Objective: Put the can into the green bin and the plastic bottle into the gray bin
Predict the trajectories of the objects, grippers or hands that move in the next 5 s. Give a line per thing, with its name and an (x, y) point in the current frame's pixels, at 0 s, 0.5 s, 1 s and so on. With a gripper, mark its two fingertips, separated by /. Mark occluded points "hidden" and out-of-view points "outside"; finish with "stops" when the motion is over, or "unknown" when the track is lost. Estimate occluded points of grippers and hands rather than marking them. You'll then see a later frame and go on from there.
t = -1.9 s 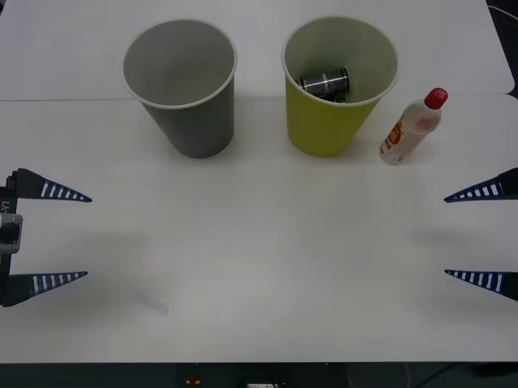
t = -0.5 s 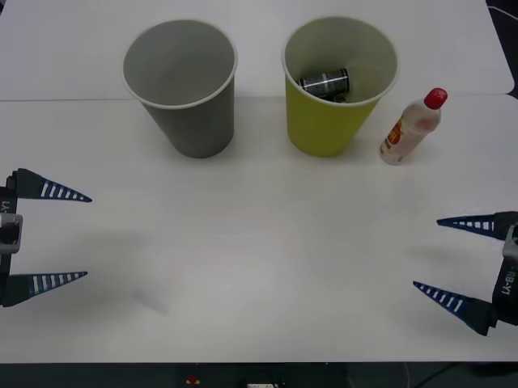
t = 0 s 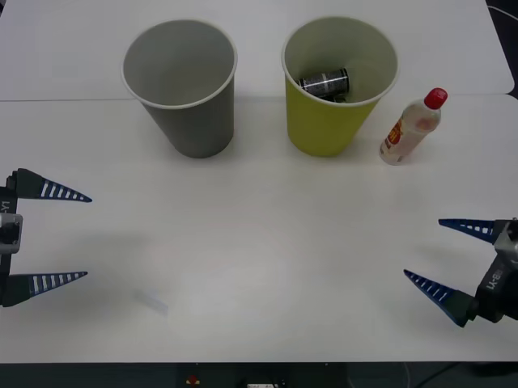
robot's right gripper: (409, 270)/(441, 224) (411, 248)/(454, 220) (422, 220)/(468, 211) (439, 193)/(491, 196) (433, 191)/(488, 195) (410, 182)/(461, 184) (392, 170)/(442, 170) (382, 155)/(431, 155) (380, 140)/(429, 139) (382, 127)/(430, 127) (386, 124)/(425, 125)

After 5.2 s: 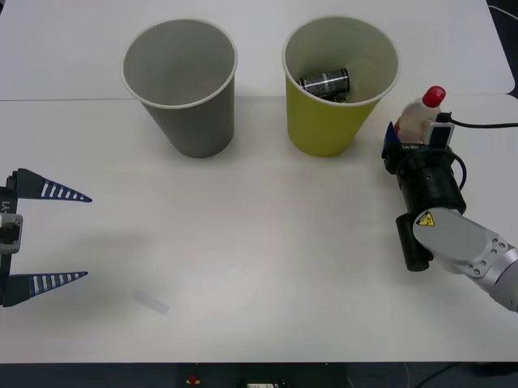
plastic bottle with red cap: (412, 127) (410, 123) (418, 131) (434, 148) (447, 162) (444, 165) (440, 176) (427, 175) (405, 160) (380, 133) (337, 87)
robot's right gripper: (393, 124)/(417, 125) (397, 124)/(409, 125) (400, 131)/(413, 131) (413, 149)/(426, 148) (430, 165)/(444, 161) (425, 171)/(438, 163) (427, 187)/(438, 175) (416, 192)/(426, 179) (389, 177)/(401, 165) (365, 151)/(376, 138) (324, 110)/(334, 95)

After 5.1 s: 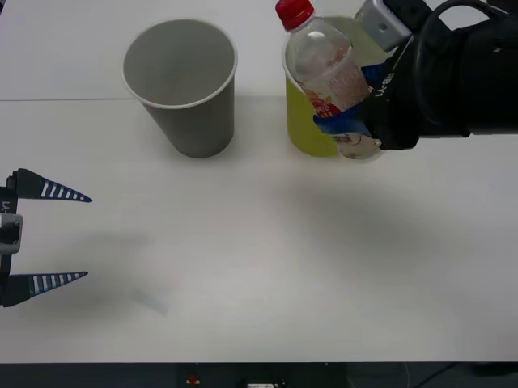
plastic bottle with red cap: (331, 81) (279, 46) (231, 20) (197, 16) (182, 24) (193, 71) (197, 102) stops
robot's right gripper: (318, 101)/(327, 86) (264, 45)/(274, 33) (217, 33)/(228, 23) (180, 24)/(191, 14) (158, 18)/(170, 8) (139, 29)/outside (151, 13)/outside (192, 2)/outside (253, 16)/outside (321, 54)/(338, 0) (369, 111)/(380, 46)

